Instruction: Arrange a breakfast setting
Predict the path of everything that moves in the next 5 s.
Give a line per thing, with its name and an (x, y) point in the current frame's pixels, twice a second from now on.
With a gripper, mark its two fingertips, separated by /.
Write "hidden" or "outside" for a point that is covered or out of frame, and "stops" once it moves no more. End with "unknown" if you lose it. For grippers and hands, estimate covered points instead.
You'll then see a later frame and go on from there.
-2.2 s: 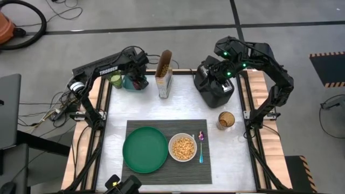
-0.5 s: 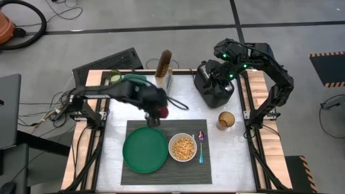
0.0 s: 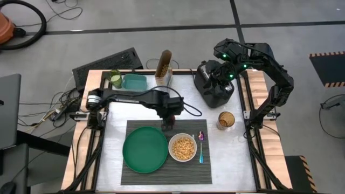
bagel half: hidden hidden hidden hidden hidden hidden hidden hidden hidden (211, 77) (204, 72)
robot's left gripper: (169, 115)/(170, 122) (166, 120)/(167, 127) (168, 121)/(168, 128) (169, 121)/(171, 129) (169, 119)/(171, 130) (172, 115)/(174, 127) (166, 97)/(168, 111) (145, 87)/(151, 99) (144, 93)/(150, 104) (144, 88)/(151, 99) (137, 80)/(144, 90)
robot's right gripper: (204, 95)/(203, 89) (205, 95)/(204, 88) (205, 95)/(204, 88) (205, 95)/(204, 88) (205, 95)/(204, 88) (205, 93)/(204, 87) (213, 66)/(218, 61) (210, 81)/(214, 76) (210, 83)/(214, 80) (213, 78)/(213, 78) (211, 69)/(211, 69)

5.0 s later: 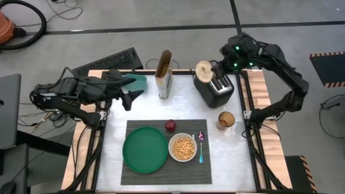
bagel half: (204, 72) (174, 88) (168, 94) (168, 93) (168, 94) (151, 108) (144, 148) stops
robot's left gripper: (137, 80)/(144, 90) (148, 85)/(151, 95) (157, 87)/(156, 96) (163, 92)/(163, 98) (163, 92)/(163, 93) (146, 106)/(147, 106) (140, 144)/(140, 145) (139, 147)/(139, 147) (140, 147)/(140, 147) stops
robot's right gripper: (211, 69)/(211, 69) (185, 85)/(185, 85) (179, 91)/(179, 91) (179, 91)/(179, 91) (179, 93)/(179, 91) (199, 82)/(198, 78) (203, 77)/(202, 73) (202, 77)/(201, 73) stops

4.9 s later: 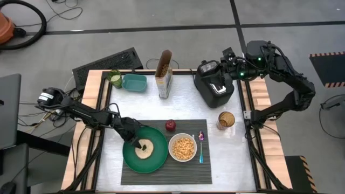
robot's left gripper: (139, 146)/(141, 148) (137, 146)/(140, 148) (136, 144)/(140, 147) (138, 140)/(141, 144) (129, 96)/(129, 103) (104, 81)/(103, 87) (109, 94)/(106, 99) (120, 105)/(118, 110) (129, 114)/(129, 120) (133, 118)/(133, 124) (133, 114)/(133, 120)
robot's right gripper: (201, 79)/(201, 75) (201, 79)/(201, 75) (201, 79)/(201, 75) (205, 80)/(204, 73) (248, 70)/(245, 62) (276, 77)/(271, 69) (261, 95)/(256, 88) (242, 103)/(238, 97) (231, 118)/(227, 111) (224, 125)/(221, 118) (220, 126)/(218, 120)

